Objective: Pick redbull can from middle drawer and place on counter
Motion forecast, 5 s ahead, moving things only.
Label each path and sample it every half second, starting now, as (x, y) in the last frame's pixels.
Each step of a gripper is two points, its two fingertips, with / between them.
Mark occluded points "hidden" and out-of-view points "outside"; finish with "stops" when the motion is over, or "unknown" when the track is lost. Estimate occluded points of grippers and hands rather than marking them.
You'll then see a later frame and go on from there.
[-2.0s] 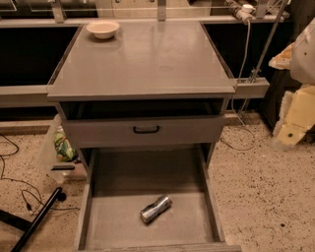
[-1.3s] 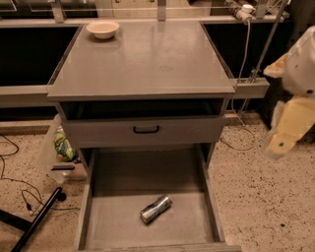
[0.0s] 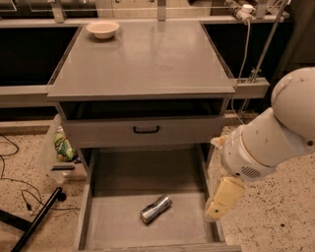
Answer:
gripper with tan fingers: (211, 141)/(207, 219) (194, 147)/(187, 219) (168, 159)/(158, 224) (168, 154)/(157, 218) (165, 157)/(153, 219) (151, 166)/(142, 224) (139, 171)/(137, 226) (141, 172)/(139, 225) (144, 173)/(141, 224) (146, 175)/(142, 224) (148, 179)/(144, 226)

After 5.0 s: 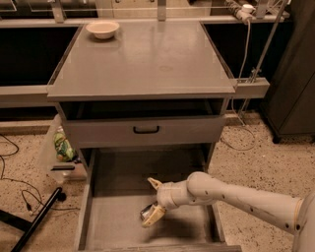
silver Red Bull can: (156, 209) (156, 209) (156, 209) (156, 208) (155, 205) (155, 200) (157, 187) (154, 179) (153, 176) (154, 162) (157, 128)
gripper with tan fingers: (148, 179)/(144, 226) (146, 179)/(143, 227) (146, 180)/(144, 226) (151, 183)/(147, 222) (151, 191)/(147, 214) (150, 191)/(148, 205) (152, 179)/(150, 192) (149, 169)/(147, 184) (147, 166)/(146, 181) (149, 151)/(148, 167) (153, 117)/(152, 135)

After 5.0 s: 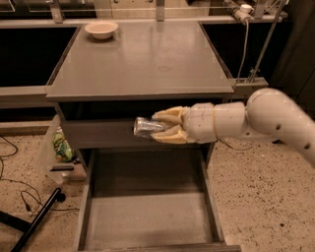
silver Red Bull can: (157, 128) (155, 105) (153, 94) (150, 79) (142, 66) (137, 56) (139, 55) (134, 60) (131, 66) (131, 72) (130, 77)
gripper with tan fingers: (153, 117)/(152, 135) (149, 93)/(149, 114) (147, 81)/(147, 103) (144, 66)/(146, 88) (136, 53)/(140, 74) (129, 44)/(135, 64) (131, 43)/(135, 62) (127, 49)/(130, 67) (125, 55)/(127, 71) (124, 61)/(126, 77) (124, 66)/(125, 82)

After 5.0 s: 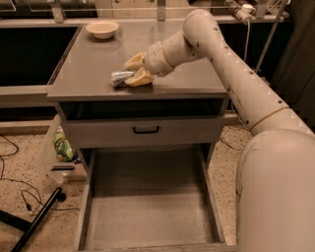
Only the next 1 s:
gripper with tan fingers: (124, 66)/(125, 82) (124, 63)/(128, 88) (128, 51)/(138, 104)

